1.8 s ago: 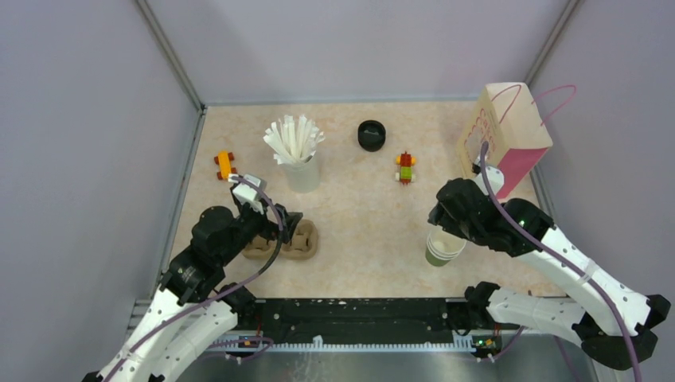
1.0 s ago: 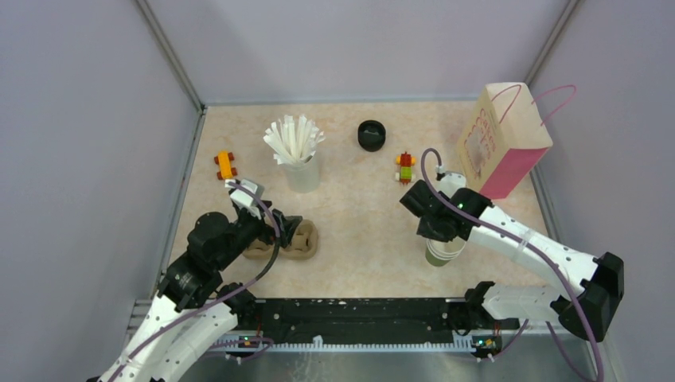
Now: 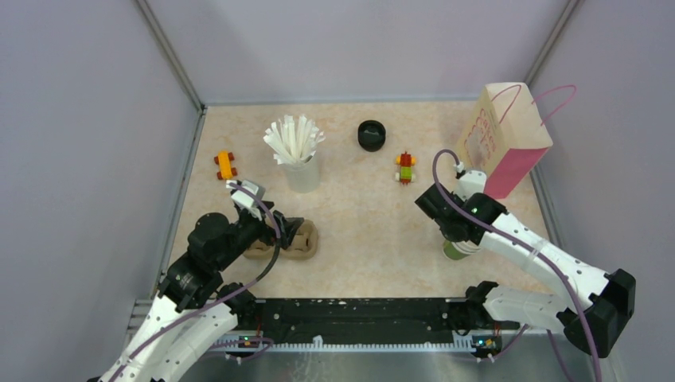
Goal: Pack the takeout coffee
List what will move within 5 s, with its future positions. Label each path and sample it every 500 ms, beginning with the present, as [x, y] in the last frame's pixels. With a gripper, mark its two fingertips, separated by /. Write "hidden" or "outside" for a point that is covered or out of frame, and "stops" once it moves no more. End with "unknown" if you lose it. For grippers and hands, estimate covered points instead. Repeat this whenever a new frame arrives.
white paper cup: [462, 237] [462, 238] [461, 234] [461, 212] [428, 205] hidden [402, 222] stops
robot's left gripper: [275, 203]/[302, 217] [275, 203]/[302, 217] [274, 203]/[302, 217] [278, 204]/[305, 218] [261, 201]/[291, 212] [240, 200]/[272, 205] [238, 200]/[271, 204] [238, 200]/[271, 205] [243, 200]/[275, 207] [248, 201]/[279, 209] [249, 201]/[280, 209]
robot's right gripper: [458, 222]/[461, 223] [456, 222]/[457, 222] [458, 218]/[459, 218] [467, 201]/[467, 201] [430, 180]/[431, 180] [381, 214]/[382, 214] [371, 219]/[375, 218] [381, 182]/[389, 182] [386, 142]/[392, 143] [380, 133]/[385, 134] [385, 127]/[390, 128]

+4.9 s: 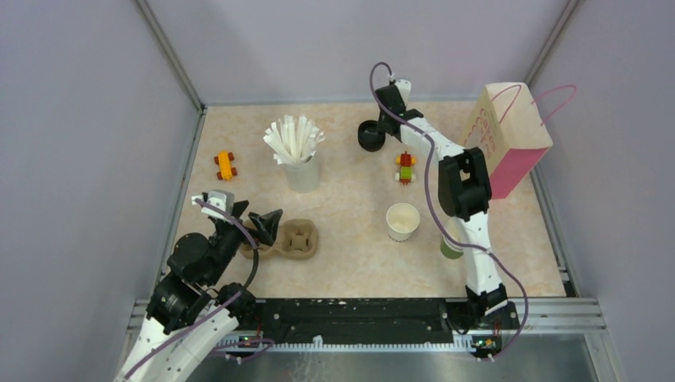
robot's right gripper: [384, 125]/[389, 126] [384, 130]/[386, 130] [385, 130]/[385, 130] [384, 130]/[385, 130] [384, 125]/[384, 125] [383, 125]/[383, 126] [379, 124]/[385, 125] [361, 114]/[367, 113] [353, 122]/[358, 121] [354, 128]/[359, 127] [353, 133]/[358, 131]

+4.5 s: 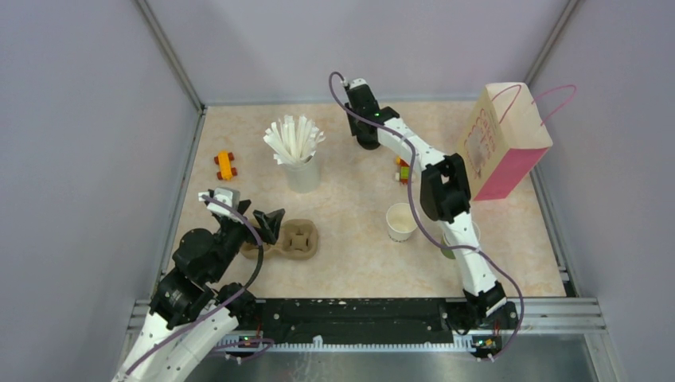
black cup lid: [368, 132] [368, 132] [368, 132] [368, 132] [368, 132] [369, 131] [371, 133] [375, 153] [369, 214] [350, 269] [345, 275]
robot's left gripper: [251, 200]/[282, 208] [252, 200]/[283, 208] [252, 200]/[283, 208] [252, 200]/[283, 208] [252, 200]/[283, 208] [252, 200]/[283, 208] [252, 200]/[283, 208] [262, 200]/[291, 213] [298, 186]/[319, 217] [311, 180]/[332, 203] [311, 215]/[334, 233]
robot's right gripper: [354, 129]/[359, 128] [353, 134]/[358, 132] [355, 134]/[359, 133] [356, 135]/[359, 134] [357, 134]/[357, 134] [359, 133]/[359, 133] [365, 127]/[365, 127] [371, 144]/[372, 144] [380, 177]/[381, 177] [389, 198]/[392, 197] [395, 207]/[414, 204]

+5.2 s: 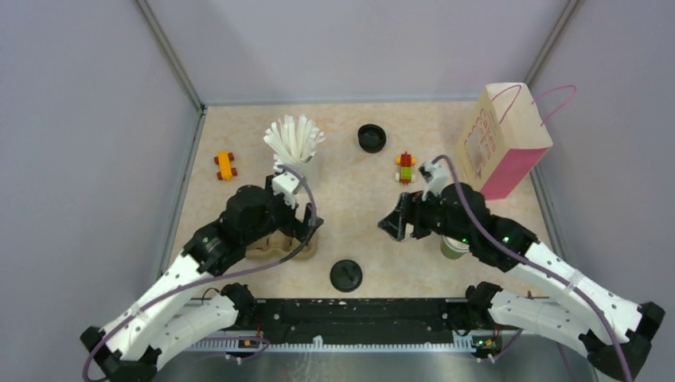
black cup lid: [346, 275] [346, 276] [346, 276] [346, 276] hidden hidden hidden [393, 220] [405, 215] stops
robot's left gripper: [297, 201]/[322, 219] [256, 195]/[286, 216] [241, 201]/[273, 218] [239, 201]/[271, 218] [239, 201]/[271, 218] [239, 201]/[271, 218] [242, 200]/[274, 217] [288, 194]/[315, 214] [315, 203]/[337, 222] [312, 199]/[334, 219] [309, 201]/[332, 220]
robot's right gripper: [379, 223]/[399, 217] [341, 266]/[364, 251] [325, 278]/[348, 259] [326, 276]/[350, 258] [333, 279]/[355, 262] [334, 276]/[355, 261] [343, 262]/[365, 247] [383, 212]/[409, 205] [396, 205]/[422, 199] [392, 213]/[417, 206] [392, 213]/[417, 206]

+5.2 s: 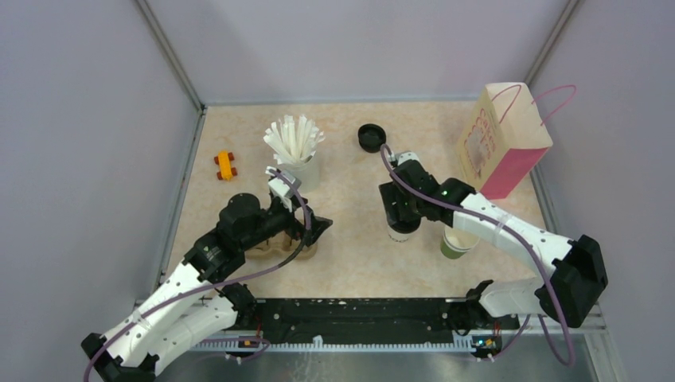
white paper cup: [402, 222] [402, 222] [402, 222] [401, 224] [392, 234] [380, 244] stops
black cup lid: [403, 217] [403, 217] [402, 217] [401, 220] [392, 230] [380, 240] stops
robot's left gripper: [308, 201]/[331, 220] [308, 201]/[331, 220] [307, 201]/[330, 220] [308, 201]/[331, 220] [293, 193]/[320, 208] [294, 204]/[320, 214] [311, 216]/[333, 228] [335, 224]/[351, 236] [350, 228]/[362, 239] [358, 231]/[368, 241] [363, 229]/[372, 238]
robot's right gripper: [390, 214]/[416, 206] [389, 214]/[415, 206] [388, 213]/[414, 206] [389, 214]/[414, 208] [376, 231]/[400, 220] [364, 239]/[389, 224] [369, 234]/[396, 221] [397, 226]/[411, 223] [396, 233]/[406, 231] [394, 238]/[402, 236] [394, 236]/[400, 235]

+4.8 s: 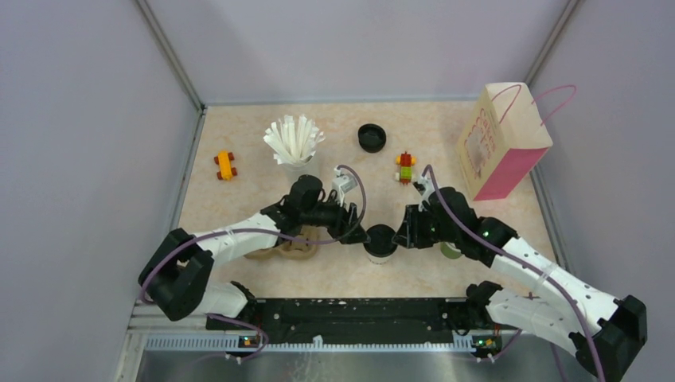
robot's left gripper: [361, 230]/[371, 239] [363, 230]/[372, 238] [364, 232]/[372, 238] [363, 232]/[370, 238] [358, 232]/[368, 236] [354, 229]/[369, 236] [355, 217]/[369, 225] [355, 219]/[368, 226] [359, 221]/[370, 227] stops
robot's right gripper: [393, 238]/[400, 237] [391, 239]/[397, 239] [389, 240]/[395, 240] [385, 241]/[390, 241] [381, 227]/[387, 226] [384, 228]/[399, 225] [382, 234]/[392, 232] [381, 237]/[387, 237] [373, 237]/[373, 237] stops

